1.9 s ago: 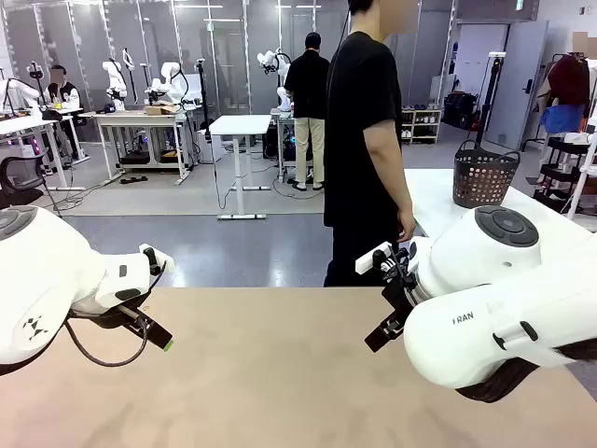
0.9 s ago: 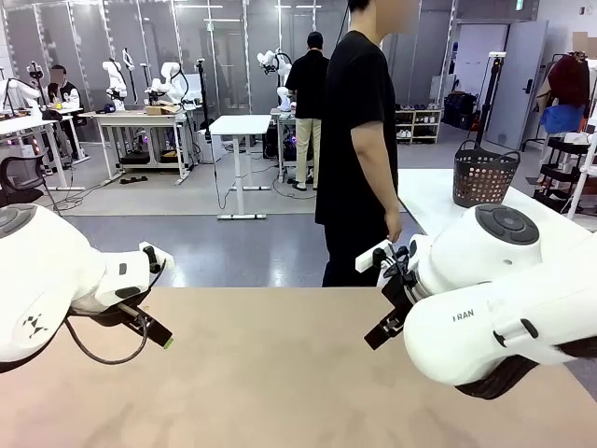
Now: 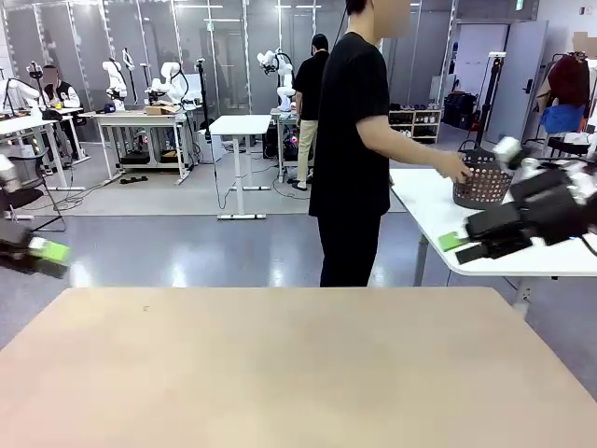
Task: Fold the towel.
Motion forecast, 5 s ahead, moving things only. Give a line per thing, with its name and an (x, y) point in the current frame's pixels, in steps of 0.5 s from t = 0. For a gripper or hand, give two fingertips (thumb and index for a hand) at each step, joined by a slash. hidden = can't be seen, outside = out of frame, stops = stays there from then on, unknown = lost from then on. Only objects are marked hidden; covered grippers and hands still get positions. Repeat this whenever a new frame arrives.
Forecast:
black perforated basket: (485, 176) (483, 177) (443, 183) (404, 189) (364, 194) (393, 231) (421, 267) (433, 282) stops
pink towel: (483, 184) (482, 185) (443, 190) (405, 195) (366, 200) (392, 239) (419, 278) (431, 253) (409, 222) (288, 332) (285, 338)
hand on the left: (464, 157)/(473, 175) (467, 162)/(480, 185) (420, 165)/(430, 190) (373, 168)/(380, 195) (326, 171)/(330, 201) (369, 209)/(375, 231) (413, 248)/(420, 261) (422, 214)/(430, 229) (382, 171)/(386, 191) (240, 278)/(229, 290) (266, 288)/(257, 315)
hand on the right: (390, 177)/(392, 185) (384, 175)/(386, 181) (379, 170)/(384, 179) (374, 166)/(382, 177) (369, 161)/(381, 175) (395, 191)/(408, 200) (421, 221)/(435, 225) (423, 230)/(437, 233) (414, 225)/(429, 230) (432, 227)/(448, 228) (382, 245)/(390, 258)
robot's left gripper: (71, 262)/(71, 275) outside outside stops
robot's right gripper: (454, 260)/(438, 247) (528, 275)/(536, 240) (544, 283)/(550, 247) (551, 287)/(557, 250) stops

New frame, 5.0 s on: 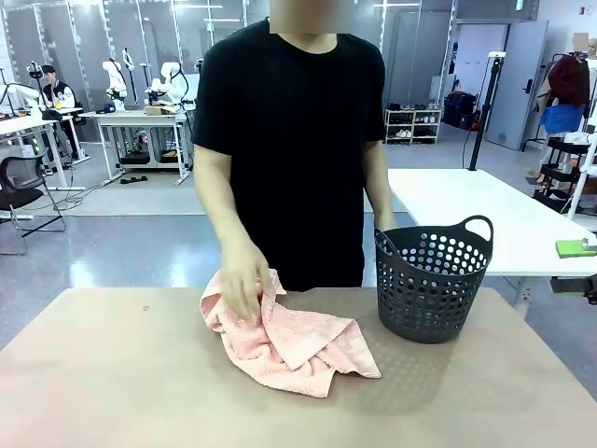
pink towel: (285, 338) (286, 330) (269, 292) (260, 294) (261, 287) (258, 283) (263, 279) stops
hand on the left: (266, 288)/(257, 315) (311, 272)/(298, 283) (254, 172)/(263, 191) (184, 201)/(191, 217) (150, 208)/(158, 225) (140, 203)/(145, 223) (142, 199)/(146, 216) (140, 196)/(145, 212) (138, 195)/(142, 210) stops
hand on the right: (382, 245)/(390, 258) (354, 267)/(356, 282) (320, 254)/(322, 267) (330, 227)/(323, 239) (356, 203)/(350, 218) (365, 194)/(359, 208) (373, 189)/(365, 200) (378, 188)/(369, 198) (380, 190)/(371, 200) (382, 188)/(373, 198) (383, 186)/(375, 195)
robot's left gripper: outside outside outside outside outside outside outside outside (13, 160)/(26, 125) (36, 165)/(54, 128) (44, 164)/(63, 127)
robot's right gripper: (550, 287)/(556, 251) (550, 287)/(557, 251) (550, 287)/(557, 251) (550, 287)/(557, 251) (550, 287)/(557, 251) (550, 287)/(557, 251) (551, 282)/(557, 249) (539, 214)/(539, 212) (480, 148)/(483, 175) (452, 137)/(458, 170) (440, 138)/(448, 171)

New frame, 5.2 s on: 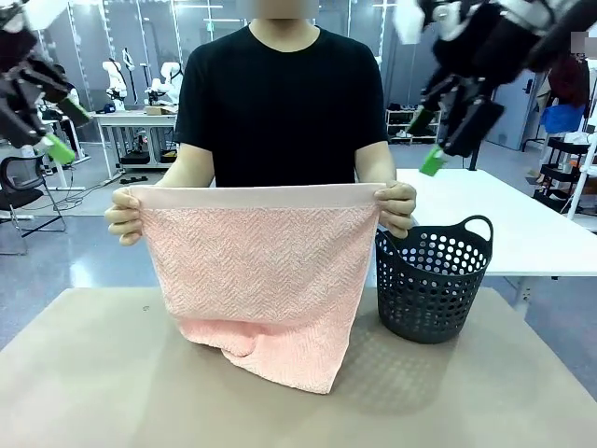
hand on the left: (136, 191)/(141, 204) (135, 188)/(140, 200) (134, 185)/(139, 196) (133, 183)/(138, 193) (132, 182)/(137, 192) (132, 182)/(137, 191) (134, 182)/(139, 192) (144, 194)/(149, 206) (189, 242)/(192, 259) (237, 255)/(244, 273) (279, 218)/(288, 233)
hand on the right: (383, 186)/(375, 195) (383, 183)/(375, 192) (383, 180)/(375, 188) (382, 177)/(374, 185) (382, 176)/(374, 183) (381, 175)/(373, 182) (381, 176)/(373, 185) (379, 192)/(373, 205) (362, 240)/(357, 256) (343, 249)/(333, 265) (334, 228)/(321, 241)
robot's left gripper: (75, 160)/(91, 124) (138, 156)/(153, 124) (174, 182)/(186, 154) (191, 220)/(201, 194) (199, 228)/(200, 225) (198, 224)/(199, 221) (196, 225)/(196, 224) stops
robot's right gripper: (407, 137)/(418, 172) (346, 130)/(359, 163) (334, 161)/(345, 191) (333, 190)/(343, 217) (333, 217)/(335, 223) stops

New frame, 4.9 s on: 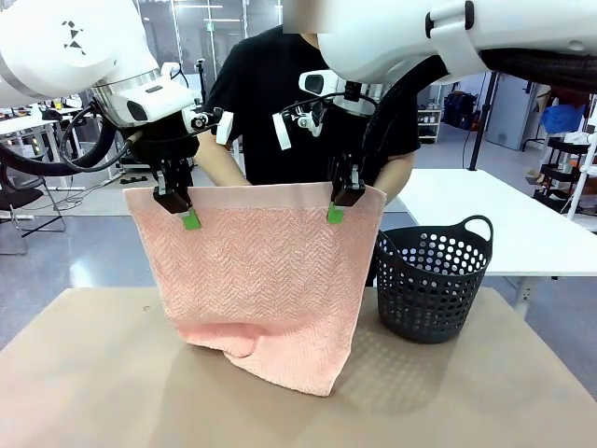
pink towel: (259, 278) (271, 273) (275, 266) (279, 259) (272, 253) (265, 247) (258, 242) (258, 229) (257, 235) (260, 248) (258, 255)
hand on the left: (269, 229)/(278, 245) (320, 175)/(328, 185) (315, 172)/(320, 184) (310, 168)/(312, 183) (271, 158)/(269, 171) (233, 148)/(227, 159) (194, 138)/(185, 147) (174, 93)/(164, 102) (161, 122)/(157, 133) (152, 164)/(152, 178) (146, 173)/(146, 188)
hand on the right: (333, 235)/(320, 249) (339, 199)/(325, 207) (323, 170)/(312, 181) (308, 141)/(298, 154) (327, 142)/(320, 155) (346, 144)/(342, 156) (365, 146)/(364, 157) (359, 105)/(362, 116) (368, 132)/(367, 143) (366, 165)/(362, 177) (367, 173)/(366, 189)

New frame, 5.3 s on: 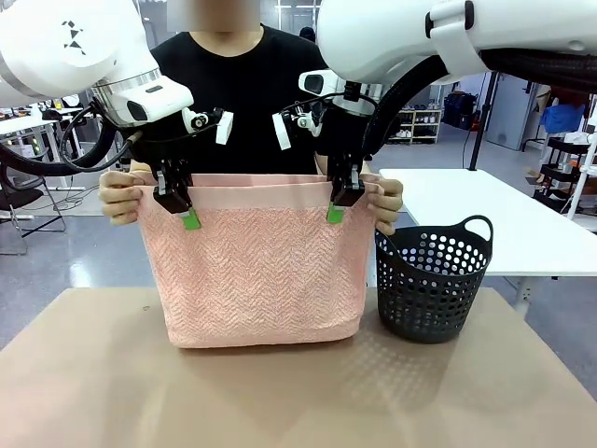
hand on the left: (143, 178)/(143, 194) (153, 184)/(145, 200) (154, 183)/(145, 199) (148, 176)/(143, 192) (142, 169)/(141, 185) (136, 162)/(139, 178) (133, 156)/(136, 172) (130, 154)/(134, 169) (130, 157)/(133, 170) (130, 158)/(133, 172) (146, 234)/(146, 249)
hand on the right: (368, 177)/(368, 197) (364, 178)/(367, 191) (366, 177)/(368, 190) (369, 173)/(368, 187) (373, 169)/(368, 184) (376, 164)/(368, 180) (377, 163)/(367, 178) (374, 162)/(368, 176) (371, 162)/(367, 175) (370, 163)/(363, 176) (362, 238)/(361, 255)
robot's left gripper: (196, 227)/(197, 226) (196, 227)/(197, 226) (194, 232)/(198, 220) (179, 204)/(187, 176) (162, 167)/(165, 131) (169, 180)/(173, 143) (177, 188)/(185, 155) (189, 210)/(193, 194) (189, 210)/(193, 199) (190, 207)/(191, 205) (191, 208)/(191, 207)
robot's right gripper: (332, 221)/(333, 222) (332, 221)/(333, 222) (331, 218)/(334, 224) (333, 180)/(340, 206) (340, 124)/(348, 161) (340, 139)/(349, 175) (332, 162)/(340, 194) (325, 198)/(328, 208) (327, 202)/(327, 202) stops

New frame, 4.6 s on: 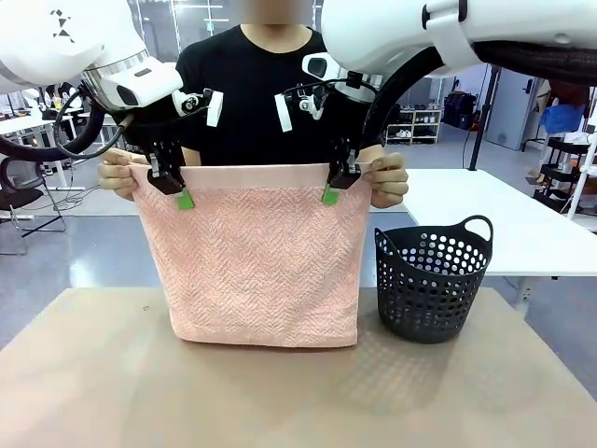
pink towel: (253, 252) (252, 254) (252, 256) (252, 254) (250, 246) (248, 225) stops
hand on the left: (130, 159)/(132, 173) (149, 253)/(149, 268) (172, 310)/(172, 327) (177, 306)/(174, 323) (175, 257)/(168, 273) (149, 165)/(140, 179) (152, 158)/(146, 172) (148, 157)/(136, 173) (139, 169)/(138, 187) (137, 167)/(142, 183) (137, 166)/(142, 182)
hand on the right: (369, 163)/(363, 176) (361, 257)/(361, 275) (354, 312)/(358, 328) (353, 306)/(358, 323) (351, 245)/(354, 262) (357, 162)/(361, 177) (360, 158)/(370, 174) (363, 157)/(374, 179) (364, 169)/(359, 184) stops

